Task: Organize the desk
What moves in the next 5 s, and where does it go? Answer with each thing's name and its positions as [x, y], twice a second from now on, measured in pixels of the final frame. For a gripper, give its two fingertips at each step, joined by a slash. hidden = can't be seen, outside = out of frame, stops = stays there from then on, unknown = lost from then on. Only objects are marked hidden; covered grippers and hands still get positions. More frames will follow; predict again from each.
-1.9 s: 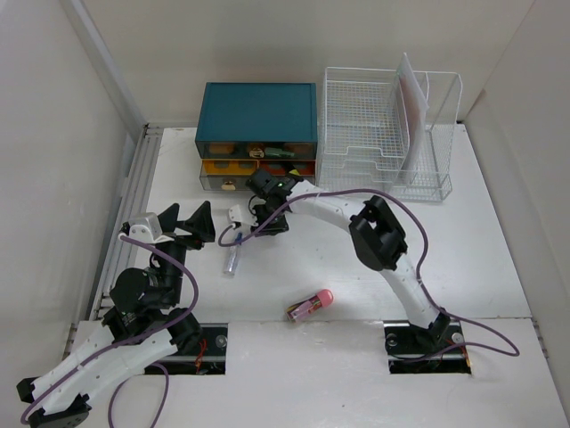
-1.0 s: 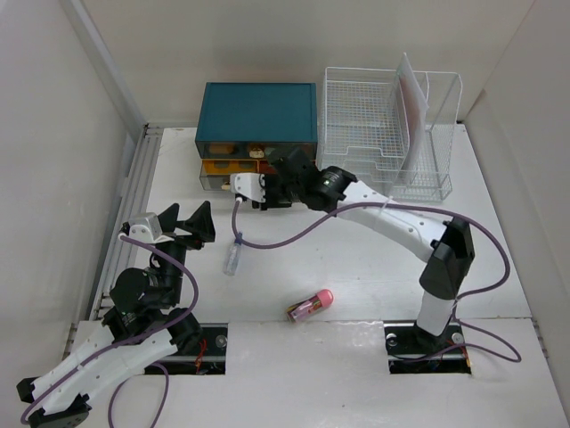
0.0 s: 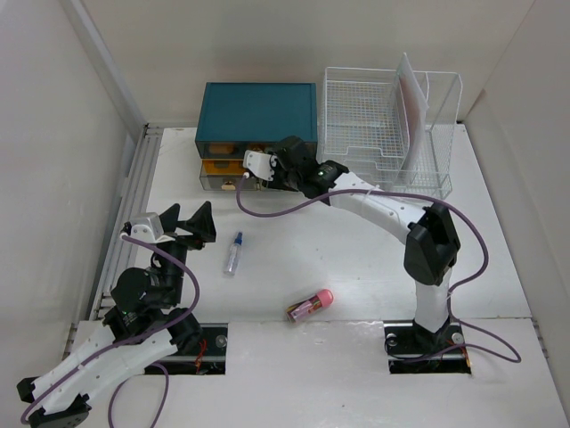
robot's left gripper: [178, 203]/[207, 201] [177, 203]/[206, 201] [171, 204]/[200, 201] [169, 204]/[197, 201] [167, 205]/[195, 202] stops
robot's right gripper: [285, 177]/[288, 163] [275, 191]/[274, 176] [261, 238]/[252, 226] [247, 244]/[236, 232] [239, 256]/[226, 247] [244, 267]/[230, 261] [242, 268]/[233, 264] [224, 223]/[220, 213] [222, 177]/[222, 167] [228, 167]/[228, 157] [223, 170]/[223, 160]

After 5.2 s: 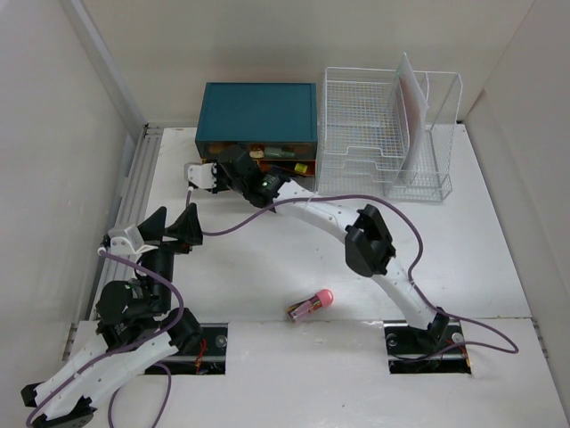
robot's left gripper: [164, 206]/[191, 202] [164, 206]/[191, 202] [170, 204]/[201, 204] [198, 203]/[234, 221] [198, 203]/[235, 221] [197, 203]/[234, 221] stops
robot's right gripper: [224, 170]/[224, 161] [223, 171]/[224, 156] [217, 182]/[216, 167] [229, 209]/[229, 209] [229, 195]/[229, 195] [236, 176]/[236, 176] [242, 166]/[242, 166] [237, 188]/[237, 188] [243, 210]/[243, 210] [278, 187]/[278, 187] [283, 176]/[283, 176]

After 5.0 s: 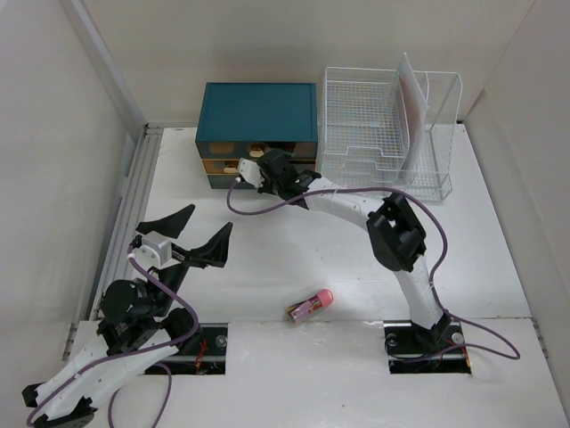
robot's left gripper: [193, 204]/[230, 222] [193, 204]/[230, 221] [203, 203]/[225, 208] [236, 201]/[261, 206] [249, 186]/[267, 184] [250, 196]/[262, 189] [246, 197]/[256, 190] [250, 201]/[258, 192] [252, 191]/[259, 181] [254, 188]/[262, 178] [260, 185]/[264, 179]
robot's right gripper: [283, 178]/[283, 178] [284, 176]/[284, 176] [286, 179]/[297, 153] [343, 130]/[373, 104] [356, 141]/[385, 116] [352, 144]/[379, 119] [351, 145]/[378, 121] stops

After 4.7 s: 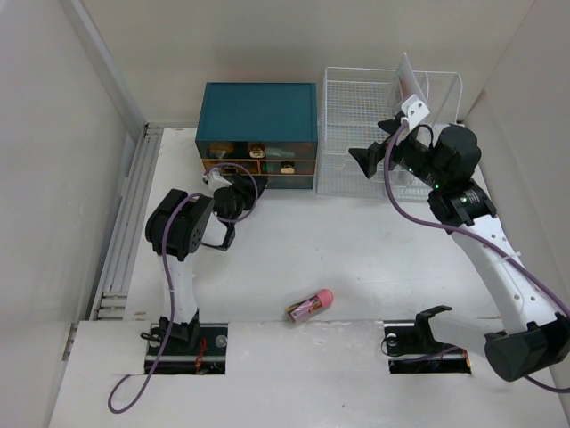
wide teal drawer: [261, 182] [261, 182] [260, 193] stops
robot's left gripper: [257, 187]/[264, 179] [260, 186]/[264, 181] [261, 209]/[264, 204] [258, 220]/[266, 204] [258, 236]/[270, 221] [249, 196]/[270, 186] [213, 164]/[215, 163] [186, 180]/[188, 179] [176, 181]/[178, 180] [172, 182]/[173, 181] [169, 183]/[174, 181]
robot's right gripper: [350, 147]/[376, 123] [349, 147]/[375, 124] [348, 148]/[374, 124] [344, 153]/[368, 128] [339, 164]/[358, 136] [339, 211]/[337, 180] [310, 271]/[297, 250] [306, 306]/[294, 290] [299, 316]/[289, 299] [299, 316]/[290, 300] [308, 312]/[299, 294]

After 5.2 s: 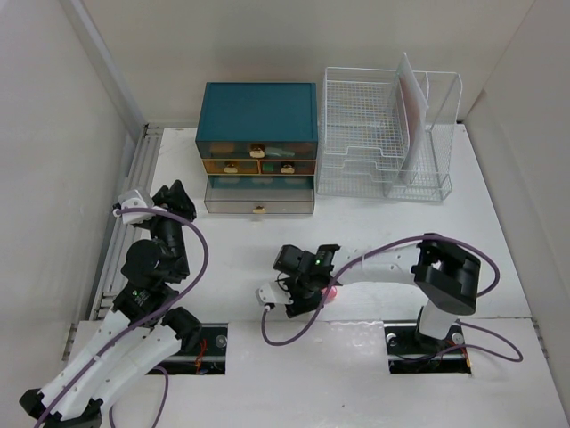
tube with pink cap: [314, 300] hidden hidden hidden hidden hidden hidden [238, 186] [237, 182] hidden hidden
wide teal drawer: [260, 195] [260, 195] [260, 195] [260, 195] [260, 195] [260, 195] [260, 195] [260, 192] [260, 186] stops
robot's left gripper: [166, 185]/[177, 180] [156, 189]/[186, 176] [151, 191]/[188, 176] stops
robot's right gripper: [306, 310]/[299, 295] [285, 269]/[281, 252] [280, 195]/[282, 178] [279, 192]/[281, 176] [277, 190]/[280, 170] [272, 185]/[272, 185] [263, 226]/[263, 226] [272, 207]/[272, 207] [281, 186]/[281, 186] [288, 180]/[288, 180] [266, 218]/[270, 189]

